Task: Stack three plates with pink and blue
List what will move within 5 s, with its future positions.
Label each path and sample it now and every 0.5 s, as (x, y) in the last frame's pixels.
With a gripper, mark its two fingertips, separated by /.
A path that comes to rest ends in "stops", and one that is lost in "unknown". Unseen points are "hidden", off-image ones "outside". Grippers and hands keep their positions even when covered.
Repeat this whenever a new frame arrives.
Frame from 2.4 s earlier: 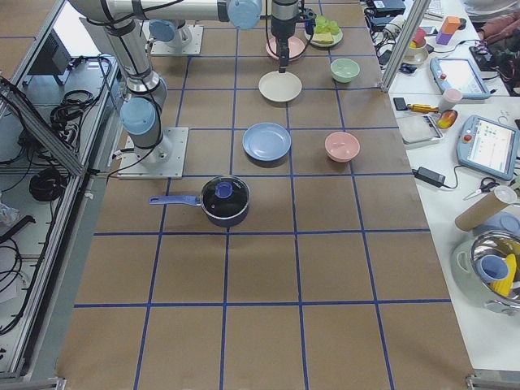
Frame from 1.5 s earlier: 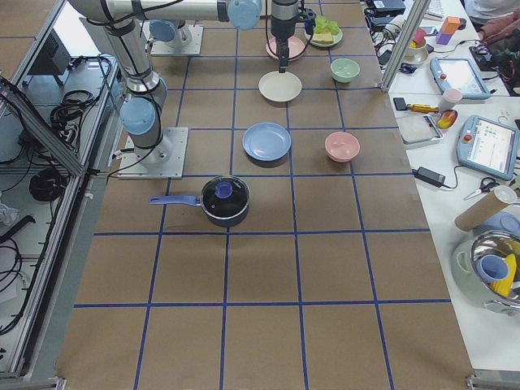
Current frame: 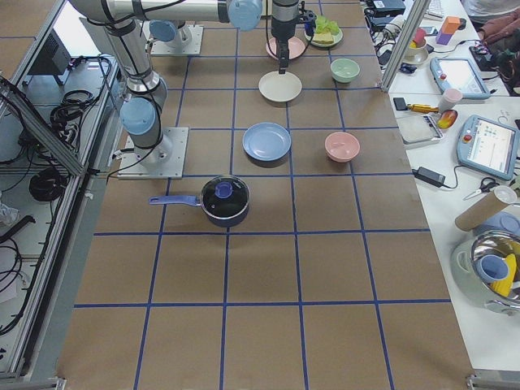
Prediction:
pink plate: (285, 48) (285, 48) (285, 48) (285, 48) (285, 48) (285, 48) (290, 50) (295, 52) (290, 62) (286, 73) (283, 79)
robot's left gripper: outside outside outside/(281, 9) (288, 24)/(289, 35) (289, 45)/(290, 55) (291, 53)/(291, 60) (292, 57)/(292, 57) (296, 56)/(296, 57) (290, 71)/(290, 71) (285, 83)/(285, 83) (284, 86)/(284, 87)
robot's right gripper: (280, 56)/(282, 73) (279, 56)/(281, 73) (279, 56)/(282, 74) (279, 57)/(282, 74) (280, 59)/(282, 76) (280, 83)/(280, 101) (275, 113)/(274, 131) (273, 142)/(271, 160) (270, 149)/(270, 167) (266, 156)/(266, 163) (267, 158)/(267, 162)

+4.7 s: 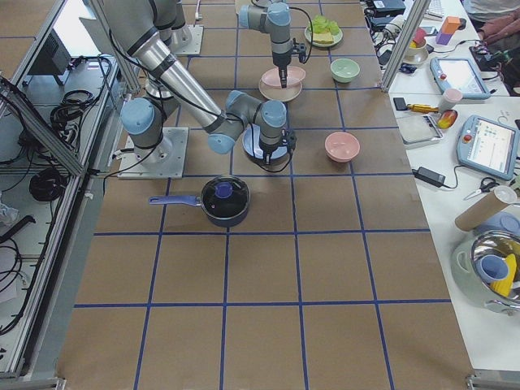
blue plate: (266, 141) (270, 140) (273, 139) (278, 129) (284, 109) (290, 88) (289, 77) (286, 79) (282, 82) stops
robot's left gripper: (285, 84)/(285, 85) (286, 81)/(287, 87) (301, 53)/(302, 64) (298, 24)/(300, 33) outside/(278, 9) outside/(275, 1) outside/(275, 0) outside outside stops
robot's right gripper: (266, 158)/(266, 162) (269, 157)/(268, 160) (274, 155)/(274, 156) (282, 143)/(282, 144) (288, 114)/(288, 115) (286, 92)/(286, 93) (281, 84)/(281, 85) (279, 87)/(278, 88) (280, 88)/(279, 92) (290, 84)/(288, 100) (292, 69)/(291, 85)

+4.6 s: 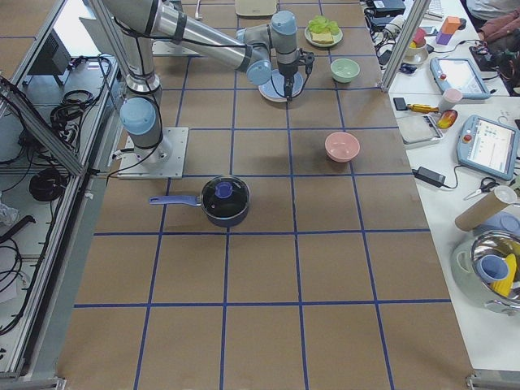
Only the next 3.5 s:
robot's right gripper: (292, 83)/(289, 100) (290, 66)/(290, 82) (280, 54)/(280, 71) stops

